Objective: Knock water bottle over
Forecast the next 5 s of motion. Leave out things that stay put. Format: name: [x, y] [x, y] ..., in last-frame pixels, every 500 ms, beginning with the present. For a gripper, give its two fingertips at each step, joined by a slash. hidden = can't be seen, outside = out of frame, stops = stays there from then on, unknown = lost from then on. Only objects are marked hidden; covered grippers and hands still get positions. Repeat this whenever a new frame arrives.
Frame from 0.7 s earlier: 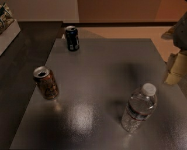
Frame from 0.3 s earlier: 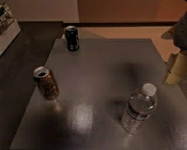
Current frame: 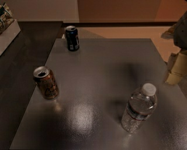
clear plastic water bottle: [139, 109] [139, 109] [139, 109] [139, 109] [139, 109] [139, 109] [139, 109] [139, 109] [139, 109] [139, 108] [138, 104]
robot gripper with beige fingers: [161, 37]/[165, 83] [162, 39]/[169, 88] [163, 47]/[176, 101] [165, 57]/[184, 118] [161, 67]/[186, 137] [147, 77]/[177, 145] [140, 81]/[169, 147] [135, 82]/[161, 145] [130, 83]/[153, 143] [125, 90]/[139, 129] [124, 91]/[132, 118]

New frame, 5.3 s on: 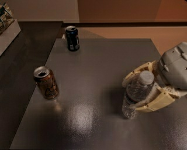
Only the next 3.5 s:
clear plastic water bottle: [137, 96] [131, 77] [128, 66] [126, 60] [127, 59] [128, 63] [128, 67] [129, 69]
robot gripper with beige fingers: [123, 85]/[129, 108] [117, 66]/[123, 91] [113, 57]/[121, 80] [112, 53]/[122, 73] [114, 53]/[126, 70] [116, 57]/[129, 74] [117, 61]/[131, 78] [117, 63]/[132, 80]

